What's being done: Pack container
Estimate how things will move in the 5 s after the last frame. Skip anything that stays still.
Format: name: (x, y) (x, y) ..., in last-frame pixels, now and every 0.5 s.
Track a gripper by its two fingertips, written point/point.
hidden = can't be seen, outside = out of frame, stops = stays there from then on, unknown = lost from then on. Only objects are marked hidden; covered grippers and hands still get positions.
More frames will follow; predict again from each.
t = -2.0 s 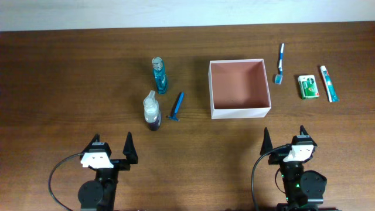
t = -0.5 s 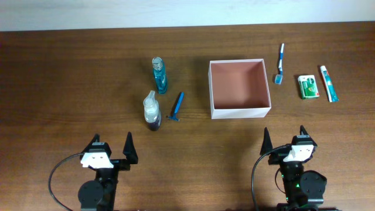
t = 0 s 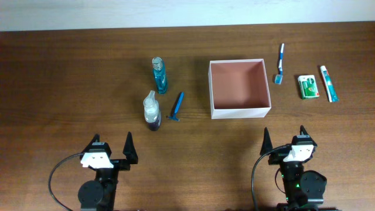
robot's left gripper: (99, 135)/(128, 134) (92, 126)/(124, 128) (72, 82)/(120, 95) (109, 19)/(143, 35) (143, 58)/(172, 72) (134, 79)/(165, 83) (135, 95)/(165, 97) (137, 104)/(166, 105) (135, 105)/(164, 106) (137, 104)/(165, 108) (143, 106)/(158, 108)

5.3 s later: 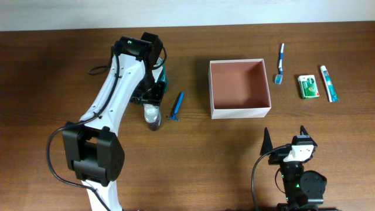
clear pump bottle with purple liquid: (152, 111) (152, 111) (152, 108) (151, 100) (167, 78) (205, 66) (226, 65) (230, 71) (226, 75) (223, 74) (221, 73)
robot's left gripper: (144, 106)/(157, 108) (146, 105)/(156, 106) (146, 107)/(155, 108) (145, 101)/(154, 102) (156, 66)/(166, 67) (212, 35)/(222, 38) (234, 47)/(243, 50) (234, 52)/(243, 55) (231, 59)/(240, 62) (223, 54)/(231, 57) (221, 56)/(230, 57)

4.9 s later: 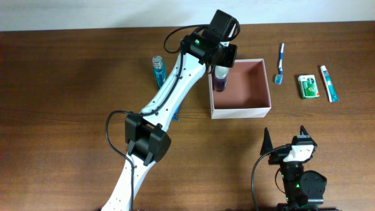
robot's left gripper: (223, 55)/(231, 57) (219, 56)/(228, 57) (217, 55)/(230, 56) (213, 26)/(232, 27) (147, 45)/(167, 44) (149, 62)/(168, 62) (150, 64)/(168, 63) (150, 64)/(167, 64) (151, 65)/(166, 65) (153, 64)/(165, 63) (154, 64)/(164, 63)

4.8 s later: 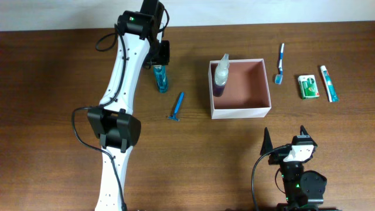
blue mouthwash bottle: (159, 76) (159, 76) (160, 72) (169, 55) (203, 39) (226, 42) (250, 58) (245, 65) (240, 67) (236, 73) (234, 76)
robot's left gripper: (153, 64)/(165, 63) (154, 64)/(164, 63) (155, 64)/(162, 64) (156, 40)/(164, 39) (196, 14)/(206, 16) (222, 12)/(232, 15) (246, 32)/(255, 36) (241, 45)/(250, 48) (240, 48)/(248, 51) (237, 53)/(245, 56) (236, 57)/(244, 60)

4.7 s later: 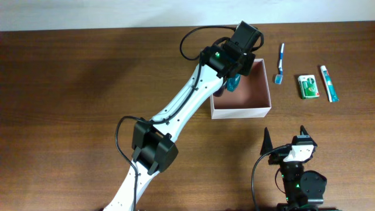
robot's left gripper: (236, 56)/(244, 59) (236, 59)/(243, 62) (236, 56)/(247, 60) (214, 20)/(246, 28) (139, 36)/(173, 38) (109, 52)/(142, 52) (105, 54)/(136, 54) (105, 51)/(137, 50) stops
robot's right gripper: (267, 129)/(299, 127) (267, 129)/(299, 127) (267, 129)/(299, 127) (267, 129)/(299, 127) (267, 129)/(299, 127) (267, 129)/(299, 127) (270, 124)/(304, 121) (290, 106)/(330, 103) (338, 75)/(374, 82) (326, 66)/(356, 71) (303, 73)/(329, 75)

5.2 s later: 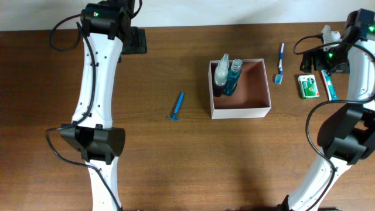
green soap box: (308, 87) (308, 87) (308, 87) (308, 87) (308, 87) (308, 87) (308, 87) (308, 87) (308, 86) (305, 84) (298, 74)
robot's right gripper: (302, 68)/(329, 67) (300, 77)/(326, 75) (297, 85)/(322, 82) (296, 85)/(321, 82) (294, 88)/(318, 86) (293, 91)/(316, 89) (295, 91)/(314, 89) (301, 92)/(315, 90) (301, 91)/(313, 90) (298, 85)/(311, 84) (291, 70)/(304, 69)

